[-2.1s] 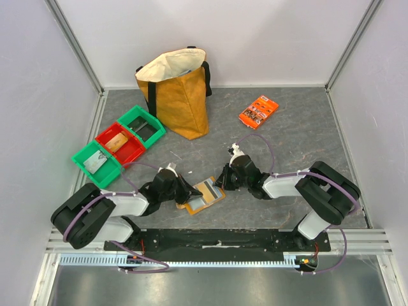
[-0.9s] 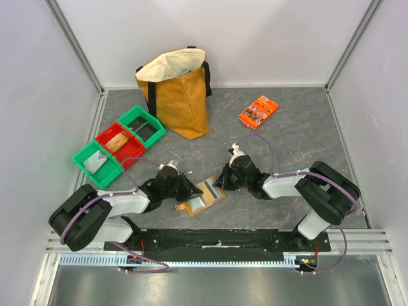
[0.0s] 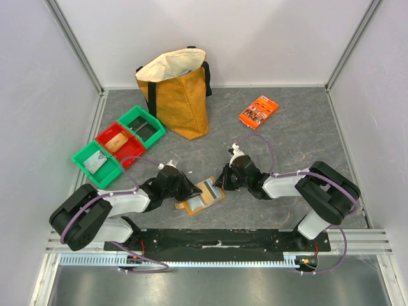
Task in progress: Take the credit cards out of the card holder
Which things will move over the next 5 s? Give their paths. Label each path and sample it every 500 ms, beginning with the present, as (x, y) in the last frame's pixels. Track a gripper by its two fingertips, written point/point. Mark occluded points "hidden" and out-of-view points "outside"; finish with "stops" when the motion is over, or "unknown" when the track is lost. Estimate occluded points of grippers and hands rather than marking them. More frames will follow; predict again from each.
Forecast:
gold credit card: (207, 191) (207, 190) (206, 191) (203, 193) (203, 194) (203, 194) (203, 195) (199, 196) stops
robot's left gripper: (199, 192)/(201, 191) (200, 189)/(201, 189) (201, 189)/(201, 189) (196, 193)/(196, 193) (197, 193)/(197, 193) (198, 192)/(198, 192) (196, 193)/(196, 193) (192, 196)/(192, 196) (190, 193)/(190, 193) (189, 191)/(192, 190) (192, 194)/(196, 192)
robot's right gripper: (214, 185)/(214, 185) (214, 185)/(214, 185) (214, 184)/(214, 184) (212, 184)/(212, 184) (212, 188)/(212, 188) (211, 190)/(211, 190) (211, 189)/(211, 189) (212, 188)/(212, 188) (215, 185)/(217, 185) (207, 183)/(212, 180) (203, 190)/(204, 190)

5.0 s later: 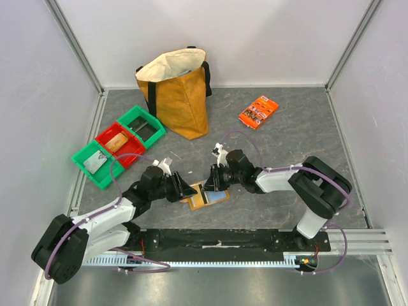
gold credit card: (198, 196) (198, 196) (198, 196) (198, 193) (202, 171) (200, 159) (200, 159) (200, 155) (200, 159) (193, 155) (190, 154)
robot's left gripper: (192, 194)/(196, 192) (191, 197)/(195, 194) (192, 198)/(196, 195) (196, 194)/(196, 194) (198, 173)/(198, 173) (194, 159)/(194, 159) (196, 160)/(196, 160) (181, 144)/(194, 160) (180, 150)/(189, 142) (189, 148)/(193, 139) (191, 145)/(192, 144)
robot's right gripper: (202, 190)/(204, 190) (204, 193)/(205, 193) (204, 193)/(205, 193) (204, 193)/(205, 193) (206, 178)/(214, 169) (211, 162)/(221, 142) (202, 159)/(203, 149) (203, 154)/(203, 154) (207, 160)/(207, 160) (197, 157)/(197, 157) (194, 156)/(194, 156)

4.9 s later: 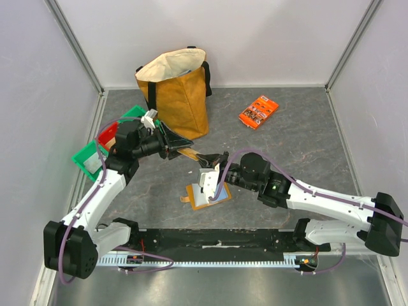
gold credit card: (190, 154) (190, 153) (164, 147) (132, 148) (128, 145) (124, 143) (120, 140) stops
robot's left gripper: (191, 148)/(193, 143) (190, 139)/(190, 139) (156, 132)/(156, 132) (111, 143)/(111, 143) (99, 135)/(99, 135) (103, 124)/(103, 124) (99, 131)/(106, 121) (96, 120)/(110, 106) (90, 148)/(109, 138) (96, 158)/(117, 150) (97, 158)/(118, 151)
robot's right gripper: (195, 156)/(195, 156) (195, 164)/(197, 151) (208, 168)/(224, 148) (221, 162)/(241, 152) (228, 162)/(248, 154) (229, 163)/(248, 154) (230, 165)/(249, 156) (251, 155)/(273, 152) (299, 149)/(323, 155) (314, 152)/(337, 161) (316, 152)/(339, 162)

